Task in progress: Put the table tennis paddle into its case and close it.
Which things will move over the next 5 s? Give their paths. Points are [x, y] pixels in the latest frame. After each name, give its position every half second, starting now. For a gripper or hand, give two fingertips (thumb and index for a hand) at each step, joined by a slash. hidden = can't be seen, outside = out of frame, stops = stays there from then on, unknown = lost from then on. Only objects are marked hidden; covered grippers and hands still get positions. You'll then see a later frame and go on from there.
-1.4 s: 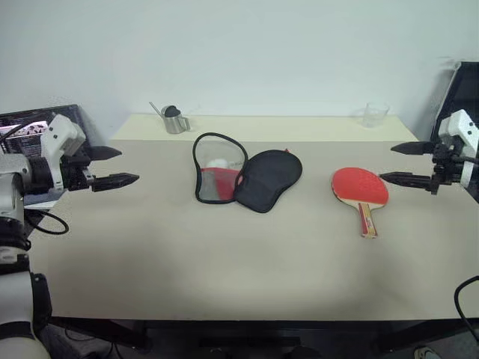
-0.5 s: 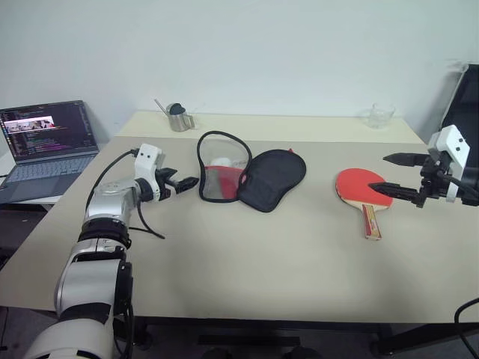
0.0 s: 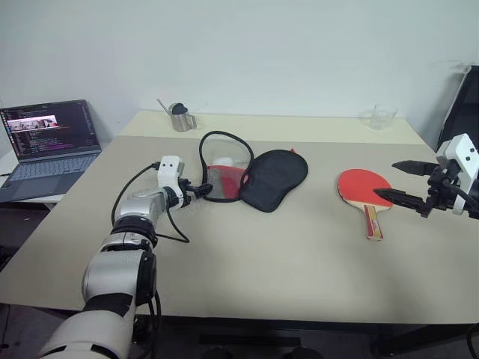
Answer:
red and black paddle case: [252, 174] [255, 172] [257, 171] [260, 172] [259, 172] [254, 172] [260, 173] [260, 174] [262, 174] [259, 174] [255, 174]
left gripper: [196, 183]/[213, 186] [202, 185]/[214, 188] [207, 187]/[216, 190] [214, 193]/[221, 195] [219, 195]/[226, 196] [217, 192]/[225, 195] [225, 191]/[233, 194] [224, 190]/[246, 198] [215, 192]/[237, 202] [225, 188]/[245, 200] [229, 187]/[249, 201]
right gripper: [391, 165]/[373, 191] [390, 163]/[371, 188] [388, 161]/[369, 186] [387, 162]/[368, 186] [386, 165]/[368, 189] [387, 165]/[369, 190] [385, 168]/[368, 193] [383, 170]/[366, 195] [390, 190]/[365, 198] [388, 203]/[365, 209] [375, 205]/[352, 209]

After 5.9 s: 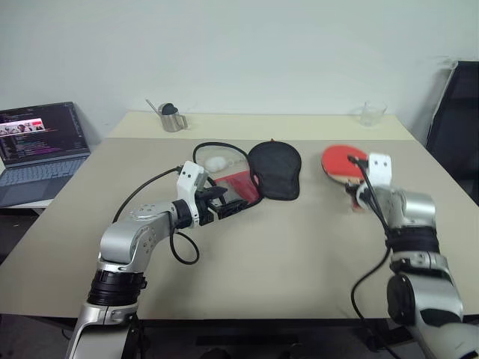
red table tennis paddle: [348, 171] [291, 154] [276, 154] [273, 159] [275, 162] [278, 163] [278, 166] stops
left gripper: [228, 189]/[249, 202] [228, 192]/[250, 205] [222, 197]/[246, 209] [221, 198]/[245, 210] [222, 198]/[246, 210] [223, 199]/[247, 211] [223, 199]/[248, 211] [225, 200]/[251, 212] [235, 200]/[259, 213] [241, 200]/[264, 214] [241, 200]/[264, 214]
right gripper: [356, 185]/[347, 187] [299, 170]/[291, 172] [282, 171]/[274, 174] [278, 177]/[270, 179] [279, 179]/[271, 181] [281, 179]/[272, 181] [283, 179]/[272, 179] [291, 176]/[274, 176] [293, 180]/[277, 183] [292, 186]/[278, 189] [289, 189]/[279, 191]

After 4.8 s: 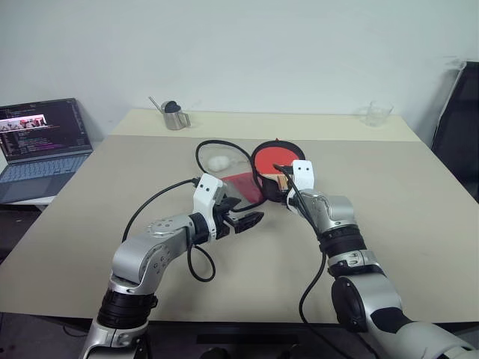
left gripper: [241, 200]/[264, 214] [241, 200]/[264, 214] [240, 202]/[263, 215] [240, 203]/[263, 215] [239, 202]/[263, 215] [228, 196]/[251, 205] [221, 189]/[245, 196] [223, 185]/[247, 190] [224, 180]/[249, 184] [216, 179]/[241, 180] [227, 179]/[250, 182]
right gripper: [289, 189]/[278, 192] [288, 188]/[280, 190] [285, 182]/[276, 184] [282, 179]/[272, 181] [282, 180]/[267, 181] [293, 171]/[273, 173] [310, 164]/[290, 167] [329, 162]/[309, 164] [347, 160]/[327, 161] stops

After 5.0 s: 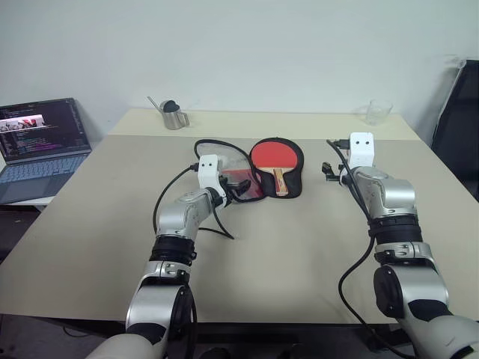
red table tennis paddle: [275, 164] [275, 164] [275, 164] [272, 164] [273, 164] [275, 164] [273, 164] [273, 164] [273, 165] [274, 166] [277, 178]
red and black paddle case: [251, 168] [263, 162] [275, 158] [272, 165] [274, 165] [276, 165] [274, 165] [273, 165] [274, 166] [275, 168] [278, 180]
left gripper: [227, 179]/[250, 182] [248, 173]/[271, 174] [266, 175]/[293, 178] [253, 174]/[275, 183] [231, 179]/[250, 194] [223, 184]/[241, 200] [223, 185]/[242, 200] [222, 185]/[242, 200] [222, 185]/[243, 201] [223, 186]/[243, 202] [227, 187]/[247, 204]
right gripper: [347, 164]/[326, 165] [382, 153]/[360, 155] [394, 150]/[371, 152] [370, 159]/[345, 161] [327, 172]/[302, 173] [306, 176]/[286, 178] [295, 176]/[281, 182] [289, 176]/[279, 183] [288, 179]/[284, 176] [289, 180]/[285, 177] [292, 195]/[289, 190]

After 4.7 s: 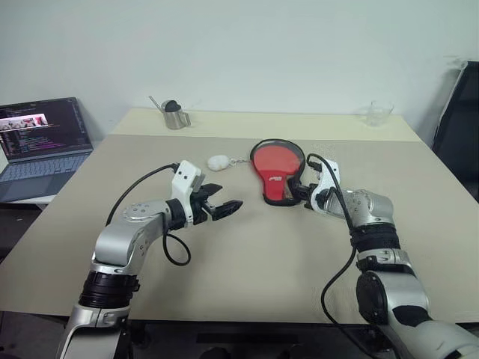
red table tennis paddle: [277, 169] [277, 185] [278, 208] [279, 232] [278, 254] stops
red and black paddle case: [278, 171] [278, 186] [278, 210] [278, 234] [278, 257] stops
white zipper charm: [219, 162] [219, 162] [225, 175] [230, 187] [238, 199] [241, 201] [242, 201] [243, 201] [242, 201] [241, 200] [244, 197]
left gripper: [223, 187]/[243, 203] [230, 188]/[249, 204] [239, 191]/[256, 209] [248, 195]/[264, 214] [257, 198]/[271, 218] [261, 199]/[274, 220] [256, 192]/[270, 212] [225, 172]/[245, 184] [234, 188]/[248, 198] [242, 201]/[250, 208] [244, 197]/[250, 201]
right gripper: [292, 184]/[288, 180] [293, 202]/[290, 197] [294, 228]/[292, 221] [296, 253]/[293, 246] [296, 277]/[294, 269] [296, 275]/[290, 280] [336, 274]/[316, 285] [293, 197]/[274, 212] [277, 206]/[259, 219] [264, 213]/[248, 225] [265, 213]/[248, 225]

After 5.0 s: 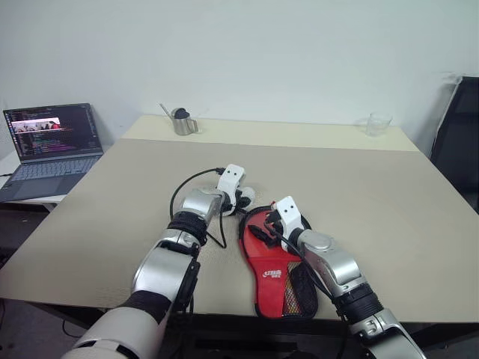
white zipper charm: [244, 197] [263, 192] hidden hidden hidden hidden [302, 199] [302, 198] stops
white handheld controller: hidden hidden [23, 131] [30, 169] [29, 208] [26, 242] hidden hidden hidden hidden hidden
left gripper: [244, 197]/[250, 201] [261, 194]/[266, 197] [275, 195]/[280, 199] [286, 197]/[291, 201] [296, 202]/[301, 206] [305, 204]/[313, 211] [305, 194]/[321, 213] [307, 171]/[320, 191] [289, 157]/[298, 176] [273, 179]/[282, 198] [269, 215]/[275, 236]
right gripper: [265, 213]/[248, 225] [264, 214]/[247, 226] [265, 217]/[249, 230] [268, 223]/[251, 236] [268, 229]/[251, 243] [267, 234]/[251, 248] [265, 232]/[249, 247] [271, 223]/[257, 242] [286, 214]/[271, 231] [305, 194]/[288, 203] [326, 166]/[307, 165]
human hand: outside outside [19, 132]/[9, 114] [18, 175]/[33, 149] [12, 217]/[54, 195] [6, 251]/[73, 238] outside outside outside outside outside

